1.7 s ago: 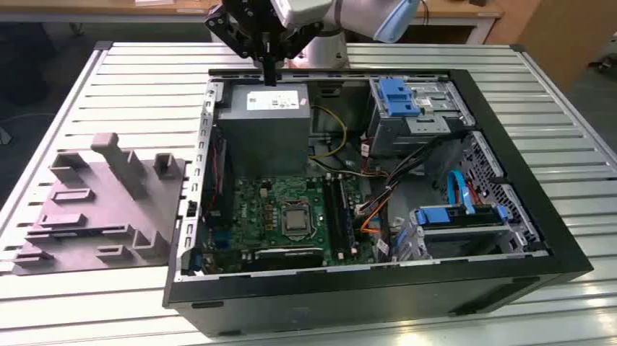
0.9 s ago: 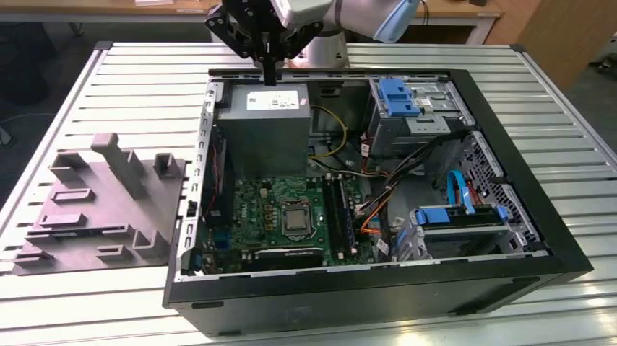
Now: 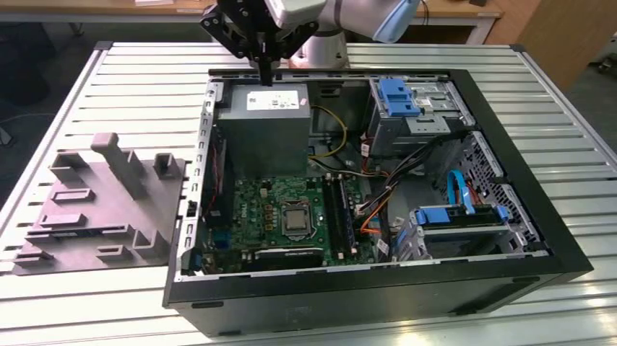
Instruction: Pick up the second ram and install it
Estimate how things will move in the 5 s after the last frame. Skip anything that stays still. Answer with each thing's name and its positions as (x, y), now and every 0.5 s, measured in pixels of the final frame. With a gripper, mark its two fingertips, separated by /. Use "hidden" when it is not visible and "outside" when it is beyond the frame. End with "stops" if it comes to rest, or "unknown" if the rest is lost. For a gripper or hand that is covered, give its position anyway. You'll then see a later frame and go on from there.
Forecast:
gripper: (269, 85)/(269, 85) (262, 85)/(262, 85) (254, 85)/(253, 85) (243, 85)/(243, 85) (232, 85)/(231, 85) (220, 85)/(220, 85) (208, 86)/(208, 86) (193, 86)/(193, 86) (178, 86)/(178, 86) (162, 86)/(162, 86) (146, 87)/(145, 87)

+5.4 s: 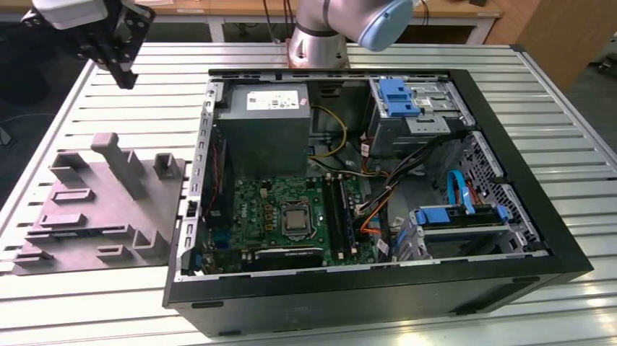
gripper: (131, 87)/(131, 87) (115, 88)/(115, 88) (102, 89)/(101, 89) (90, 91)/(90, 91) (79, 94)/(79, 94) (69, 99)/(69, 99) (60, 106)/(60, 106) (53, 116)/(53, 116) (48, 126)/(48, 126) (45, 137)/(45, 137) (42, 149)/(42, 149)

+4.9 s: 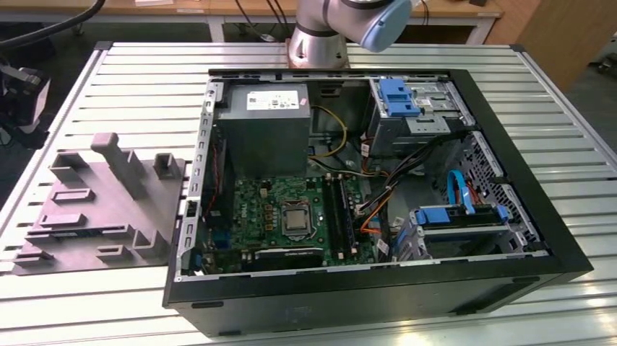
gripper: (43, 146)/(43, 146) (39, 158)/(38, 158) (37, 163)/(37, 163) stops

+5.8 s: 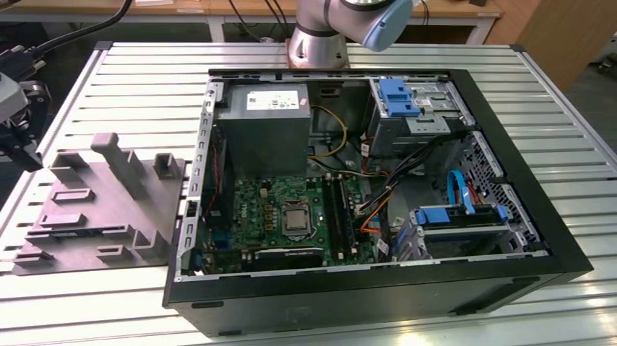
gripper: (40, 167)/(40, 167) (40, 168)/(40, 168) (40, 169)/(40, 169) (41, 170)/(40, 170) (41, 171)/(41, 171) (41, 173)/(41, 173) (41, 174)/(41, 174) (42, 175)/(41, 176) stops

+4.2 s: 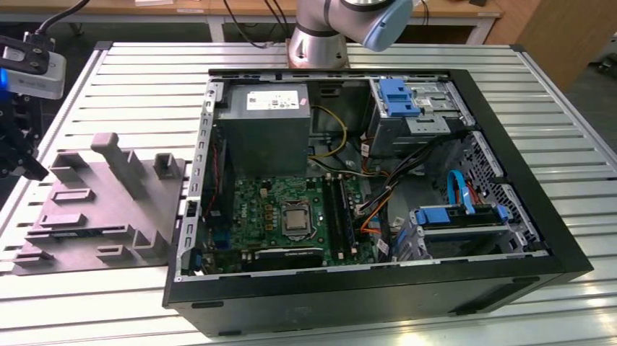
gripper: (42, 178)/(42, 178) (43, 179)/(42, 179) (43, 181)/(43, 181) (43, 182)/(43, 183) (43, 184)/(43, 184) (45, 186)/(45, 186) (46, 189)/(46, 189) (44, 192)/(43, 192) (44, 194)/(44, 194) (44, 195)/(44, 195) (44, 201)/(44, 201)

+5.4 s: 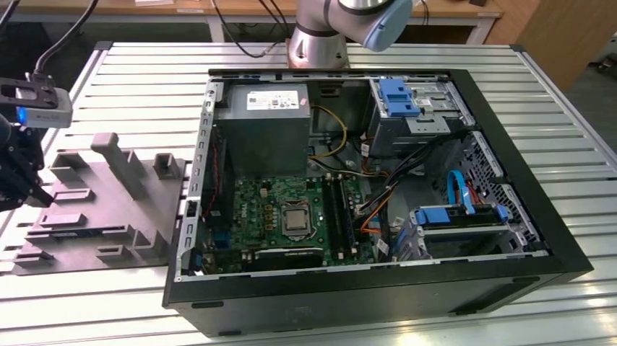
gripper: (47, 205)/(47, 205) (50, 209)/(50, 209) (54, 213)/(54, 213) (57, 217)/(57, 217) (61, 220)/(61, 220) (62, 221)/(62, 221) (64, 223)/(64, 223) (67, 225)/(67, 225) stops

